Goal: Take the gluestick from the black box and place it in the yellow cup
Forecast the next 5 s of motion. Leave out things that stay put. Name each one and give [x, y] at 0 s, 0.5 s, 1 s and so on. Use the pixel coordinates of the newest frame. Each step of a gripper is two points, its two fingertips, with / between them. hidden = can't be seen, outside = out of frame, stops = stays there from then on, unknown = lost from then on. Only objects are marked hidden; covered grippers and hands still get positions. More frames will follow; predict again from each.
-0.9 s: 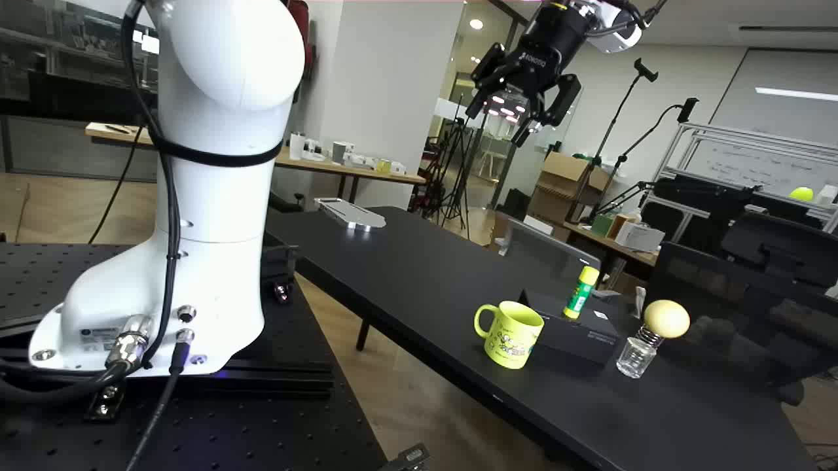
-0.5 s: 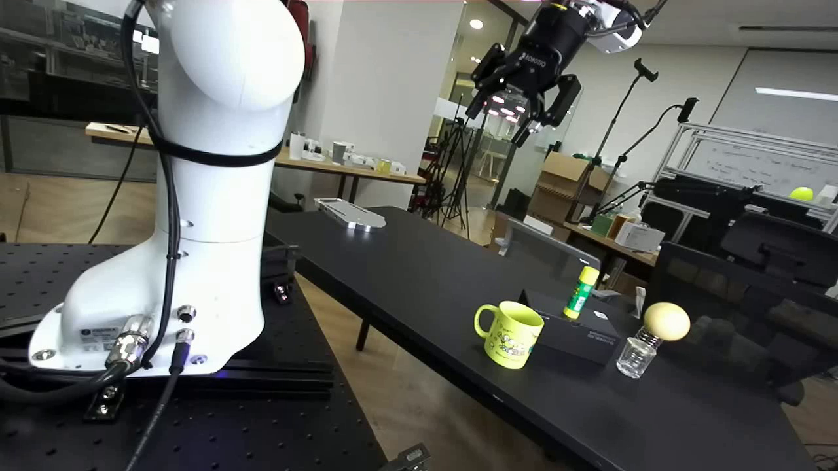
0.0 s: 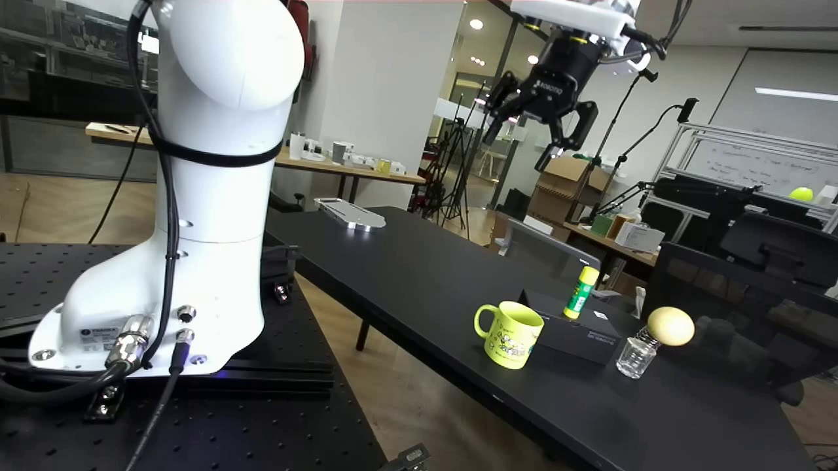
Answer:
green and yellow glue stick: [580, 292] [580, 292] [580, 292] [580, 292] [580, 290] [578, 286] [570, 278] [552, 267] [539, 267] [537, 284] [534, 303]
gripper: [536, 170]/[488, 146] [603, 237]/[551, 215] [644, 278]/[594, 258] [608, 292]/[566, 271] [605, 296]/[565, 279] [589, 296]/[569, 287] [581, 274]/[566, 267] [555, 256]/[539, 248] [549, 271]/[534, 262] [547, 289]/[532, 279] [546, 303]/[531, 294]

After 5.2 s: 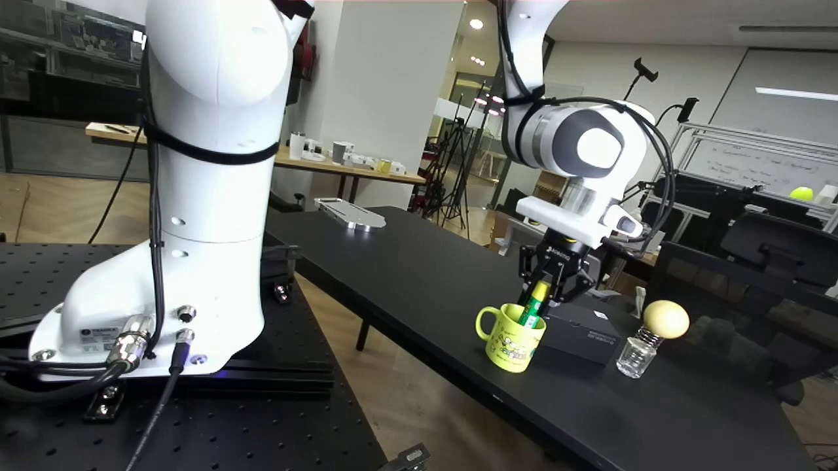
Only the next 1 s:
green and yellow glue stick: [530, 311] [520, 328] [512, 335]
gripper: [541, 315]/[526, 305] [528, 331]/[514, 321] [544, 309]/[511, 289]

